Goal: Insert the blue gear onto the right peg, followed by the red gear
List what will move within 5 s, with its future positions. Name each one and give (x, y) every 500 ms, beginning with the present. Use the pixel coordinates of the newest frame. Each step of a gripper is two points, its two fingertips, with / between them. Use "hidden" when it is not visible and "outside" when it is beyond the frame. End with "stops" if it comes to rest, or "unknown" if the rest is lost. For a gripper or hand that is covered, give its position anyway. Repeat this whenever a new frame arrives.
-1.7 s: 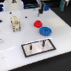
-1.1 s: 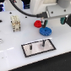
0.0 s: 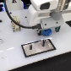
blue gear: (46, 31) (46, 31) (47, 31) (48, 29) (51, 27) (49, 29) (47, 34) (45, 38) (44, 39) stops
gripper: (36, 38)/(54, 35) (33, 36)/(51, 34) (36, 36)/(48, 34) (38, 34)/(50, 32) (40, 29)/(53, 28) (38, 31)/(53, 29) (33, 37)/(49, 35) (30, 43)/(47, 41) (30, 44)/(46, 42) stops

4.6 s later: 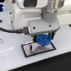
blue gear: (44, 40) (44, 40) (45, 39) (44, 40) (44, 40) (44, 40) (44, 41) (44, 45) stops
gripper: (30, 43)/(46, 42) (30, 43)/(46, 42) (31, 42)/(47, 40) (30, 44)/(47, 42) (31, 43)/(47, 41) (30, 44)/(47, 42) (30, 45)/(46, 44) (30, 51)/(46, 49) (29, 50)/(49, 47) (30, 38)/(53, 35) (30, 28)/(51, 26)

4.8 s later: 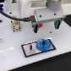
red gear: (38, 24) (38, 24) (38, 24) (38, 24) (38, 24) (38, 24) (39, 24) (41, 20) (43, 18) (46, 22) (48, 27)
gripper: (31, 31)/(53, 29) (28, 25)/(48, 23) (26, 22)/(44, 20) (25, 25)/(43, 24) (25, 29)/(42, 27) (25, 30)/(42, 28) (30, 29)/(38, 28) (33, 23)/(41, 22) (35, 21)/(44, 20) (37, 23)/(47, 22) (38, 30)/(49, 29)

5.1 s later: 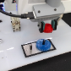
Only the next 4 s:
red gear: (48, 28) (49, 35) (49, 39) (48, 38) (47, 38) (46, 39) (47, 38) (46, 39) (45, 42)
gripper: (38, 32)/(50, 31) (40, 41)/(52, 40) (38, 45)/(50, 44) (38, 44)/(50, 43) (36, 43)/(48, 42) (35, 45)/(47, 43) (36, 44)/(48, 42) (35, 43)/(47, 42) (34, 48)/(45, 47)

